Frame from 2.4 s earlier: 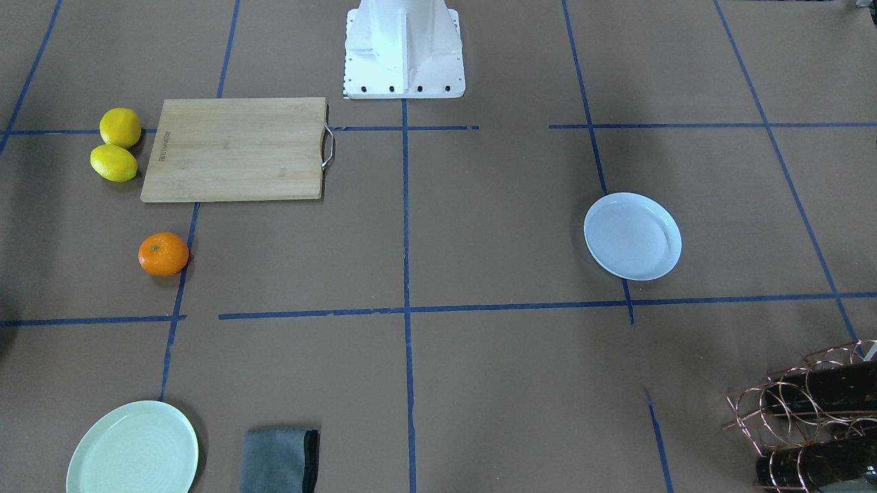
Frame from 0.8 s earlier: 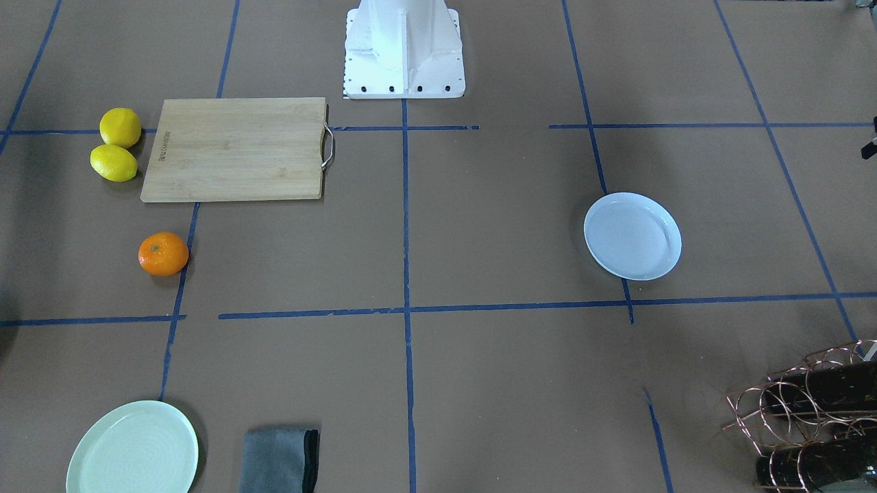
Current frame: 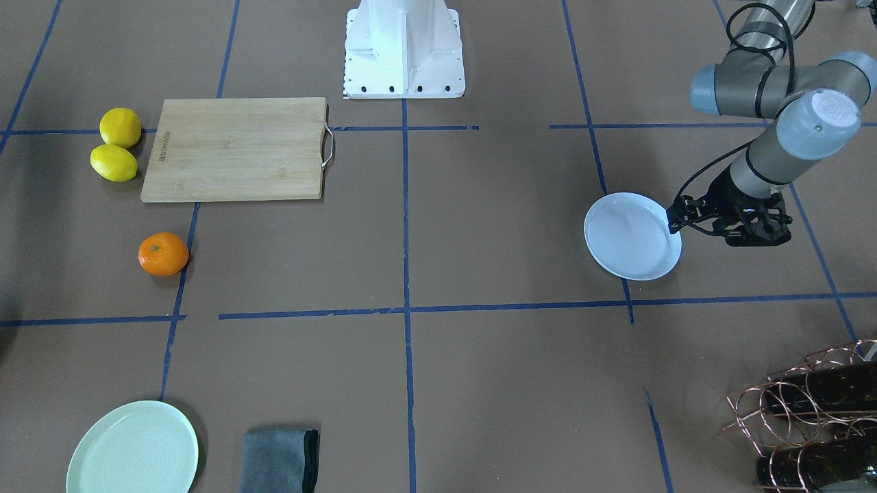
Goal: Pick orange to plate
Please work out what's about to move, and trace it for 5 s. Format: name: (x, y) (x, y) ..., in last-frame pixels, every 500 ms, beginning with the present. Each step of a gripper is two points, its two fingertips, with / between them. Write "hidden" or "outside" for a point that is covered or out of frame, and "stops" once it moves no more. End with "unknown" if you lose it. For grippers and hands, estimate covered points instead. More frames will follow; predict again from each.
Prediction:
pale blue plate: (632, 236) (605, 234) (578, 233) (551, 232) (491, 229) (426, 227) (402, 227) stops
robot's left gripper: (710, 231)/(667, 232) (694, 241)/(658, 241) (670, 243)/(664, 242) (612, 228)/(610, 228) (472, 208)/(470, 208) (446, 218)/(445, 218) (450, 223)/(448, 223) (466, 211)/(440, 209) stops
robot's right gripper: outside outside outside outside outside outside outside (19, 224)/outside (128, 238)/(77, 250) (184, 249)/(135, 256) (182, 251)/(133, 256)

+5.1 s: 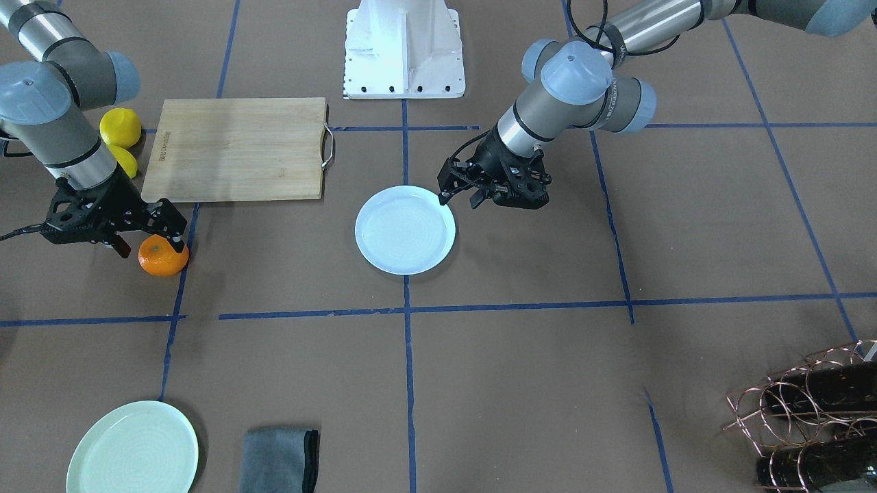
orange: (163, 253) (166, 253) (168, 253) (171, 253) (270, 237) (382, 218) (400, 221) stops
robot's left gripper: (469, 206)/(440, 202) (470, 207)/(441, 203) (470, 205)/(441, 202) (469, 203)/(439, 200) (474, 185)/(443, 177) (487, 183)/(453, 173) (489, 183)/(455, 172) (490, 183)/(455, 172) (490, 182)/(455, 171) (495, 180)/(460, 169) (571, 200)/(536, 188)
robot's right gripper: (182, 251)/(132, 255) (188, 251)/(139, 255) (193, 251)/(145, 255) (197, 252)/(156, 256) (292, 237)/(253, 242) (412, 217)/(373, 219) (426, 222)/(388, 223) (424, 224)/(387, 225) (427, 221)/(382, 221) (402, 188)/(356, 192) (257, 182)/(208, 190)

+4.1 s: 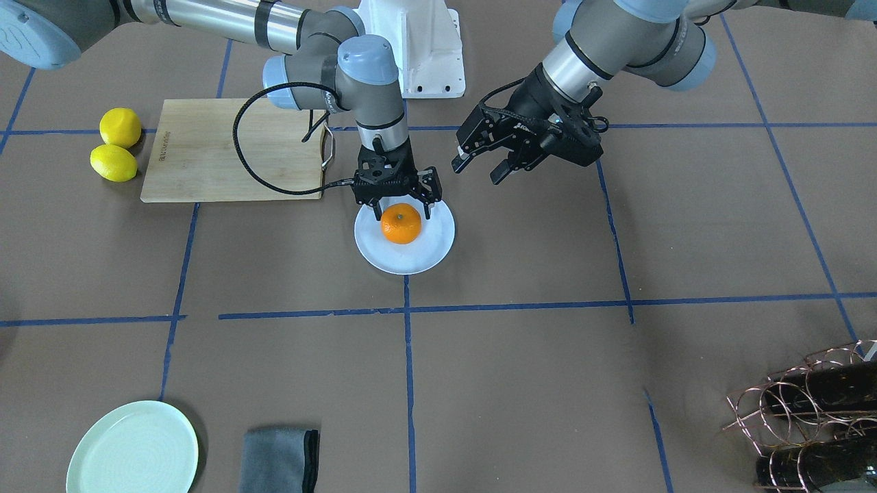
robot's left gripper: (490, 182)/(455, 171) (501, 182)/(466, 171) (605, 206)/(570, 194) (812, 219)/(768, 204) outside outside outside outside outside stops
robot's right gripper: (428, 218)/(383, 219) (382, 179)/(336, 185) (210, 189)/(158, 199) outside outside outside outside outside outside outside outside

